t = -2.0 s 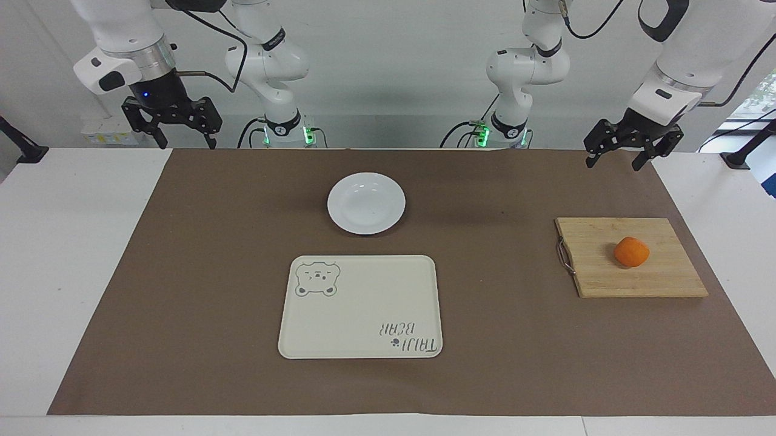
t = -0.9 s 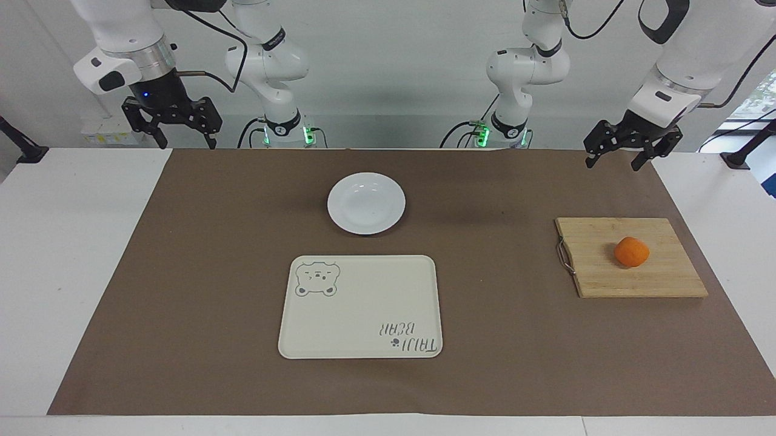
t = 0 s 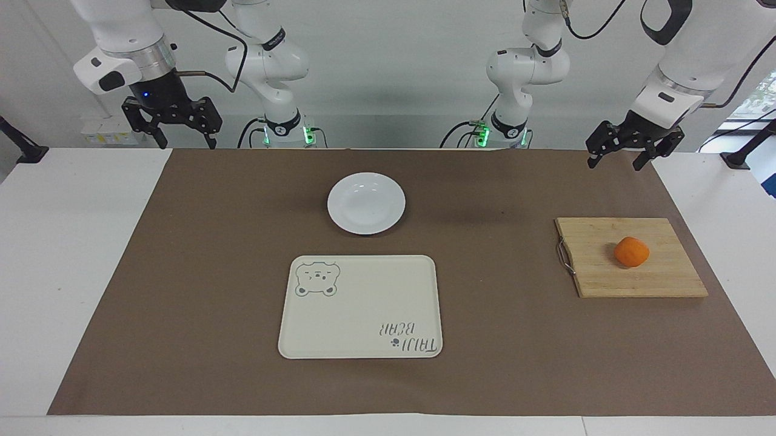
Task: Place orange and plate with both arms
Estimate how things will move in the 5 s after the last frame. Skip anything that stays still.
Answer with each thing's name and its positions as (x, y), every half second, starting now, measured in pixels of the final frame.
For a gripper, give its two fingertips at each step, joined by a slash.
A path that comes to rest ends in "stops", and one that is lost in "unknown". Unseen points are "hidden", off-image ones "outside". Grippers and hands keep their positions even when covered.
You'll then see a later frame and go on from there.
orange: (630, 252) (630, 252) (630, 252) (630, 252) (630, 252) (630, 252) (632, 252) (641, 251) (649, 240) (619, 234) (559, 230)
robot's left gripper: (594, 165)/(637, 167) (604, 169)/(645, 169) (631, 182)/(671, 183) (646, 212)/(685, 213) (637, 243)/(673, 245) (621, 252)/(654, 254) (617, 256)/(645, 258) (625, 256)/(653, 258) (635, 244)/(666, 246) (606, 237)/(637, 237) (543, 238)/(574, 236)

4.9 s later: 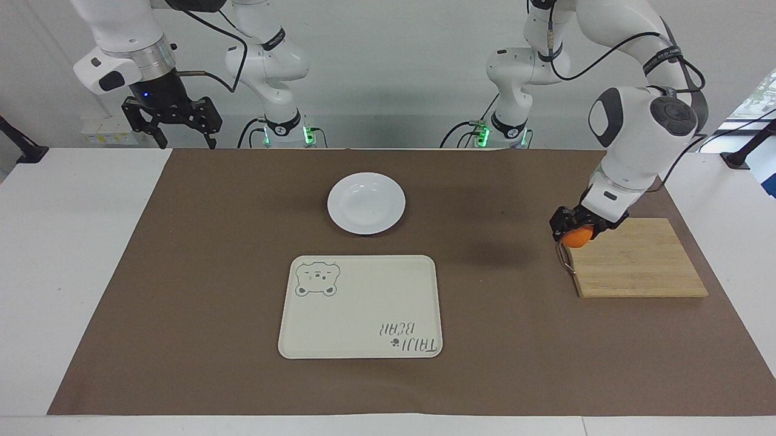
orange: (576, 234) (511, 221) (449, 214) (404, 210) (374, 208) (369, 213) stops
robot's left gripper: (561, 239)/(592, 237) (490, 229)/(521, 226) (431, 220)/(460, 218) (379, 214)/(406, 213) (358, 215)/(386, 213) (368, 218)/(400, 215) (421, 232)/(454, 228) (488, 246)/(523, 243) (551, 246)/(588, 245) (610, 225)/(649, 227) (624, 201)/(666, 205)

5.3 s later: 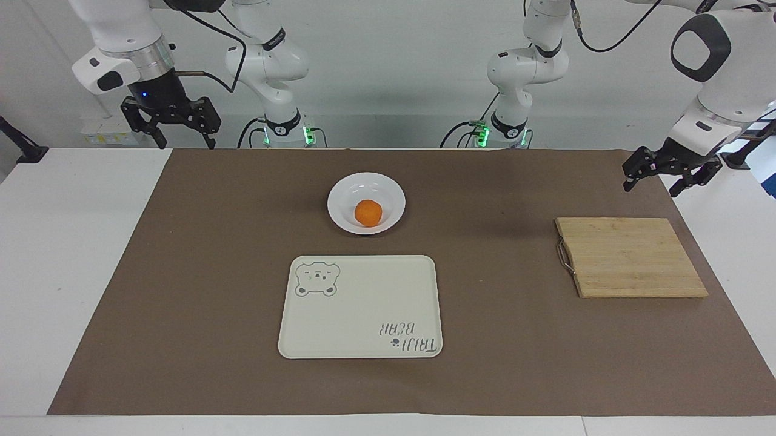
orange: (369, 213) (369, 213) (369, 213) (369, 213) (369, 213) (369, 213) (369, 213) (373, 213) (380, 211) (393, 213) (403, 222)
white plate: (366, 202) (366, 202) (366, 202) (366, 202) (366, 202) (366, 202) (366, 202) (368, 203) (370, 204) (377, 207) (385, 217)
robot's left gripper: (630, 189)/(673, 193) (632, 187)/(675, 191) (632, 187)/(675, 191) (632, 187)/(674, 192) (631, 187)/(674, 192) (614, 191)/(657, 194) (600, 190)/(643, 193) stops
robot's right gripper: (165, 145)/(211, 145) (210, 171)/(248, 165) (269, 214)/(297, 201) (303, 216)/(326, 203) (319, 213)/(340, 201) (324, 207)/(344, 196) (333, 204)/(351, 194) (338, 204)/(346, 200) (342, 203)/(343, 202) (348, 206)/(349, 205) (355, 213)/(357, 212)

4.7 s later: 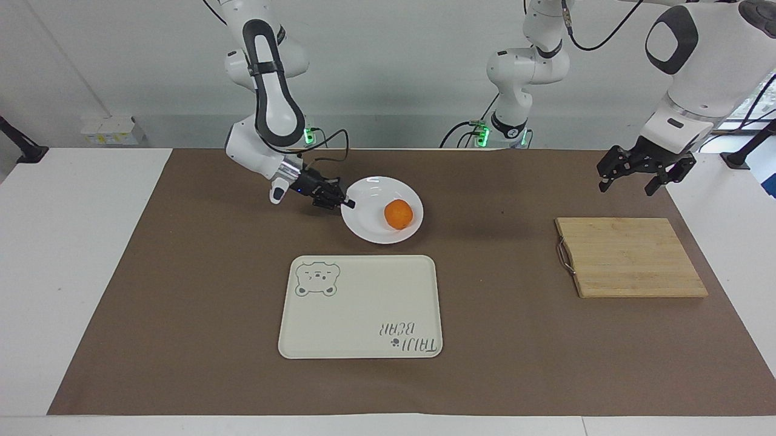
orange: (399, 214) (406, 227) (390, 269) (379, 298) stops
white plate: (382, 210) (388, 224) (372, 263) (361, 291) stops
robot's right gripper: (352, 207)/(353, 206) (357, 221)/(358, 220) (343, 256)/(344, 255) (324, 286)/(325, 286) (328, 287)/(329, 286) (328, 288)/(330, 288) (329, 287)/(331, 287) (314, 291)/(328, 285) (298, 288)/(321, 278) (261, 273)/(294, 266) (222, 255)/(257, 251)

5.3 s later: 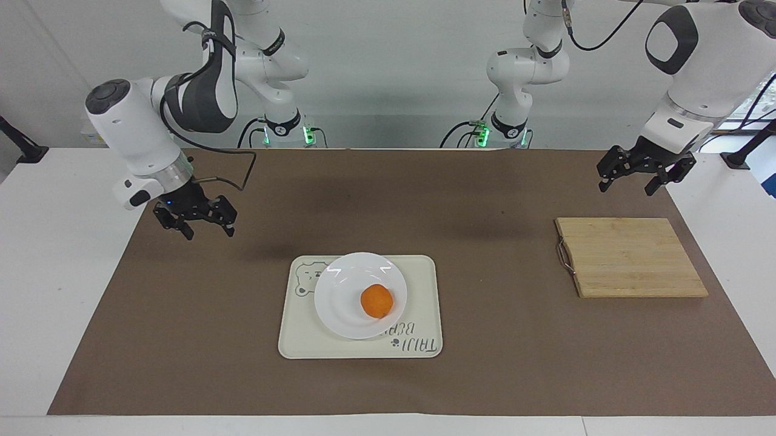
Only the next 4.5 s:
robot's right gripper: (194, 238)/(231, 235) (169, 195)/(211, 194) (157, 159)/(199, 159) (149, 150)/(191, 151) (153, 141)/(197, 142) (160, 142)/(204, 142) stops

